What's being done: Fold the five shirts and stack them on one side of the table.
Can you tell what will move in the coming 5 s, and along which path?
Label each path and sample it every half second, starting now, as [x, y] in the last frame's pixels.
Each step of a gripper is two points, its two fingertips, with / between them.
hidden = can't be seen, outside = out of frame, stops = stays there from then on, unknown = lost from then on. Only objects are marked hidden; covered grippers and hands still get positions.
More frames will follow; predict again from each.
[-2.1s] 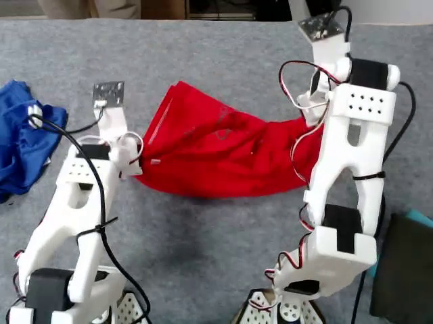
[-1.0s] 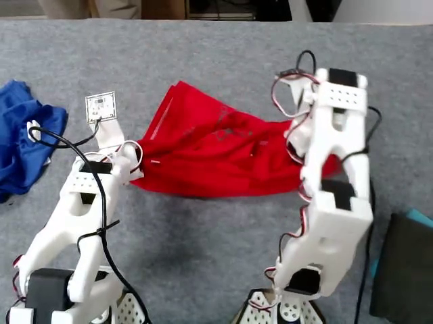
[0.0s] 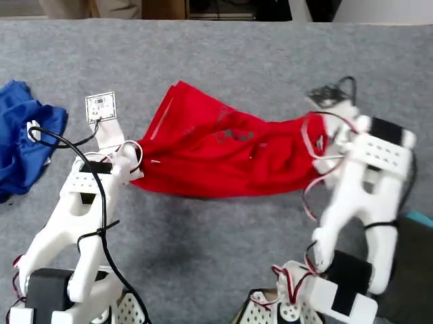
red t-shirt: [229, 148] [230, 150] [232, 152] [234, 153] stops
right gripper: [324, 169]/[334, 164] [308, 174]/[318, 169] [310, 177]/[320, 172] [317, 180]/[327, 176] [323, 183]/[334, 179] [337, 185]/[348, 181] [295, 212]/[307, 203] [279, 206]/[291, 192] [280, 196]/[290, 183] stops

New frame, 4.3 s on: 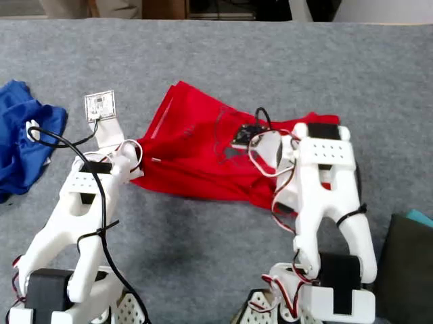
red t-shirt: [237, 155] [237, 155] [237, 155] [237, 155] [237, 155] [238, 155] [239, 154] [247, 139] [249, 117] [239, 103] [211, 123]
left gripper: [131, 159]/[137, 159] [131, 159]/[137, 159] [131, 159]/[137, 159] [131, 159]/[137, 159] [131, 159]/[137, 159] [131, 159]/[137, 159] [131, 157]/[137, 157] [129, 120]/[136, 119] [120, 76]/[127, 75] [79, 38]/[89, 36] [50, 38]/[62, 36]
right gripper: [279, 195]/[290, 182] [278, 198]/[288, 184] [276, 200]/[287, 186] [275, 198]/[286, 184] [276, 193]/[284, 183] [287, 182]/[293, 177] [296, 162]/[302, 158] [310, 124]/[317, 119] [338, 82]/[349, 75] [392, 68]/[405, 63] [423, 87]/[432, 83]

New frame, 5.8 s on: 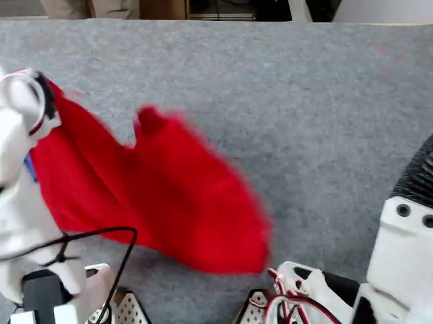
red t-shirt: [150, 186] [150, 194] [150, 202] [150, 209] [150, 209] [150, 209] [150, 209] [150, 209] [151, 209] [153, 206] [164, 158]
left gripper: [37, 82]/[45, 81] [43, 108]/[51, 107] [50, 135]/[57, 132] [56, 161]/[63, 158] [56, 161]/[63, 158] [56, 161]/[63, 158] [56, 161]/[63, 158] [56, 161]/[63, 158] [56, 161]/[63, 158] [56, 161]/[63, 158] [69, 121]/[76, 119]
right gripper: [432, 136]/[432, 132] [338, 142]/[343, 135] [243, 147]/[254, 139] [149, 153]/[165, 142] [147, 153]/[163, 144] [147, 153]/[161, 145] [150, 153]/[160, 147] [153, 153]/[160, 148] [156, 151]/[162, 148] [168, 141]/[174, 138] [216, 51]/[224, 47]

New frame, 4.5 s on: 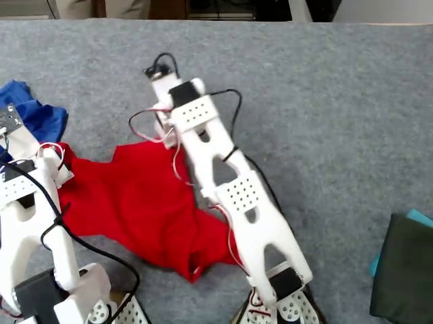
red t-shirt: [153, 206] [164, 158] [237, 136] [256, 148] [259, 167] [249, 172] [222, 135] [212, 125] [211, 134] [212, 152] [216, 165]
left gripper: [56, 161]/[63, 158] [69, 121]/[76, 119] [75, 87]/[87, 84] [71, 103]/[84, 101] [65, 130]/[78, 129] [81, 124]/[94, 124] [91, 83]/[101, 81] [98, 62]/[106, 60] [113, 82]/[121, 81] [128, 114]/[136, 114] [135, 151]/[143, 151]
right gripper: [168, 141]/[174, 138] [216, 51]/[224, 47] [351, 60]/[366, 58] [391, 75]/[408, 74] [402, 85]/[419, 86] [381, 50]/[398, 45] [317, 10]/[328, 4] [297, 12]/[307, 7] [289, 32]/[299, 28] [287, 64]/[295, 59] [295, 116]/[303, 111]

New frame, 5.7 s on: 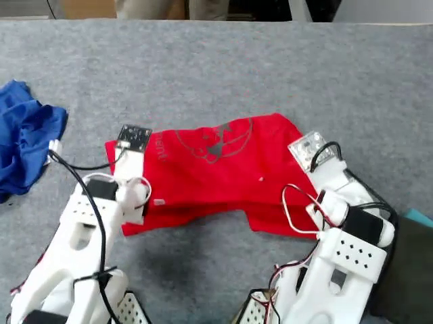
left gripper: [137, 207]/[144, 208] [135, 212]/[148, 215] [133, 217]/[152, 222] [110, 196]/[126, 198] [119, 175]/[136, 175] [124, 155]/[141, 154] [123, 146]/[137, 145] [137, 155]/[154, 157] [126, 179]/[137, 180] [119, 181]/[127, 180] [119, 181]/[127, 180]
right gripper: [313, 206]/[321, 200] [313, 207]/[324, 199] [313, 209]/[328, 198] [315, 200]/[332, 189] [291, 162]/[306, 153] [274, 130]/[287, 124] [290, 123]/[301, 118] [315, 115]/[327, 110] [295, 151]/[306, 144] [257, 174]/[267, 166] [258, 189]/[267, 182]

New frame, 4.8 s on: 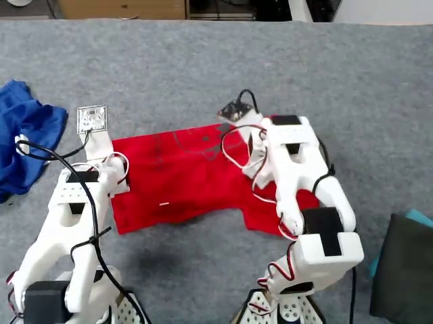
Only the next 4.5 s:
red t-shirt: [216, 173] [216, 175] [216, 176] [216, 176] [216, 175] [216, 174] [214, 172] [210, 168] [207, 165] [206, 165]
right gripper: [256, 175]/[266, 167] [259, 211]/[269, 203] [268, 223]/[277, 213] [276, 221]/[282, 209] [271, 218]/[274, 207] [274, 202]/[277, 195] [275, 181]/[277, 174] [268, 157]/[270, 150] [261, 134]/[263, 126] [272, 152]/[274, 141]

